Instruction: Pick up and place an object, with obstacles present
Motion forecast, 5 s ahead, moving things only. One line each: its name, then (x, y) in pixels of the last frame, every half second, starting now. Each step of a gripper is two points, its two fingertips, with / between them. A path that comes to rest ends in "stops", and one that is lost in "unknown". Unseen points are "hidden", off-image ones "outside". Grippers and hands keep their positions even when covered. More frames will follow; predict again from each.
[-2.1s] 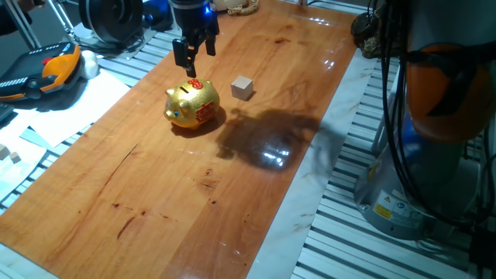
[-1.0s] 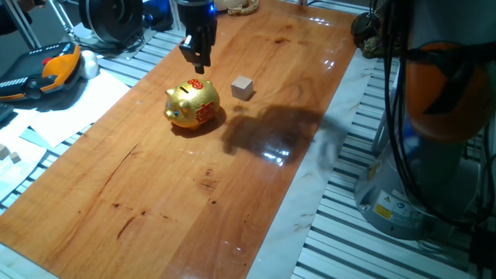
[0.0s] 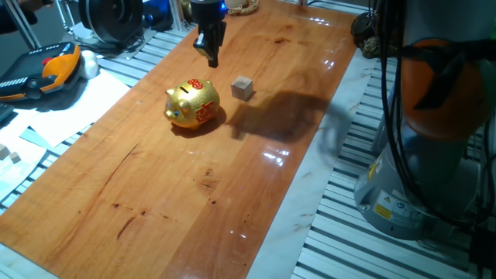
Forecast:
black two-finger gripper: (213, 67)/(215, 64) (220, 63)/(222, 62) (228, 63)/(230, 61) (235, 66)/(237, 64) (241, 70)/(243, 68) (243, 71)/(245, 69) (246, 76)/(247, 73) stops

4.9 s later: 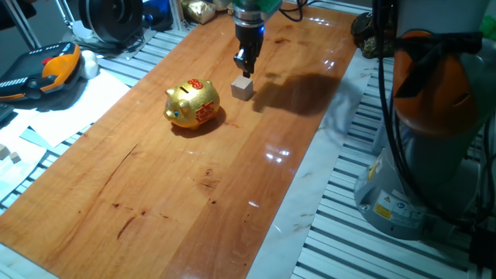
black two-finger gripper: (246, 77)/(250, 72) (245, 79)/(253, 69) (244, 82)/(253, 71) (243, 84)/(252, 71) (241, 87)/(251, 73) (240, 88)/(251, 74) (239, 90)/(250, 75) stops

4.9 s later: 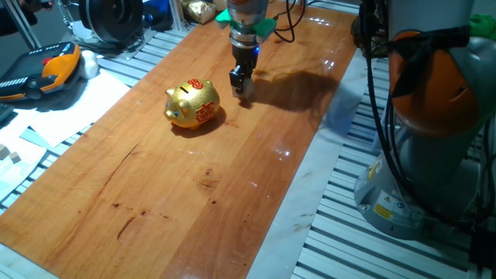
small wooden cube: (243, 88) (243, 86) (238, 78) (236, 76) (236, 74) (231, 71) (224, 67) (208, 63) (203, 61) (201, 60) (197, 59)
black two-finger gripper: (239, 93)/(248, 81) (239, 91)/(247, 79) (234, 83)/(243, 71) (233, 80)/(241, 69) (232, 79)/(240, 67) (227, 75)/(236, 64) (220, 71)/(229, 60) (203, 67)/(213, 56) (198, 66)/(209, 54) (196, 65)/(207, 53) (191, 64)/(202, 52)

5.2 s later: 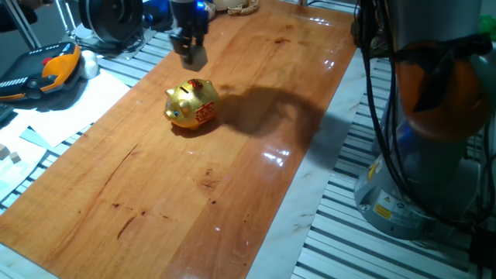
small wooden cube: (195, 59) (180, 62) (169, 68) (159, 77) (155, 85) (155, 88) (155, 88) (152, 90) (143, 101) (141, 110) (141, 116)
black two-finger gripper: (189, 64)/(200, 52) (173, 67)/(186, 55) (162, 72)/(175, 60) (152, 82)/(166, 69) (148, 90)/(161, 77) (147, 93)/(161, 79) (148, 93)/(160, 79) (145, 96)/(158, 82) (136, 106)/(149, 92) (134, 115)/(147, 100) (133, 122)/(147, 107)

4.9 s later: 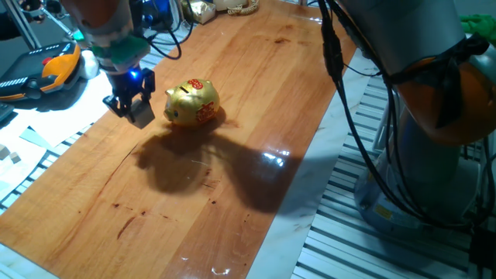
small wooden cube: (140, 115) (142, 122) (143, 129) (144, 132) (144, 135) (146, 138) (148, 141) stops
black two-finger gripper: (133, 120)/(146, 105) (134, 127)/(148, 112) (135, 135)/(150, 119) (136, 138)/(150, 123) (137, 141)/(151, 125) (138, 143)/(152, 128) (140, 147)/(154, 130) (136, 148)/(155, 132) (132, 142)/(152, 126) (129, 127)/(145, 115) (135, 110)/(140, 105)

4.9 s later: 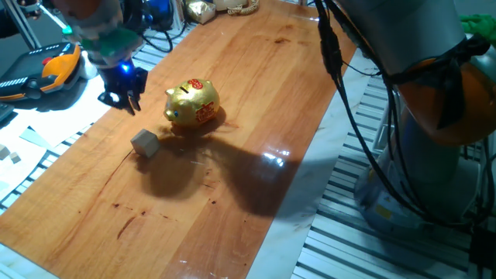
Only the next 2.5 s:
black two-finger gripper: (134, 114)/(139, 109) (140, 93)/(143, 90) (146, 77)/(149, 75) (152, 69)/(155, 67) (154, 66)/(157, 64) (154, 65)/(157, 62)

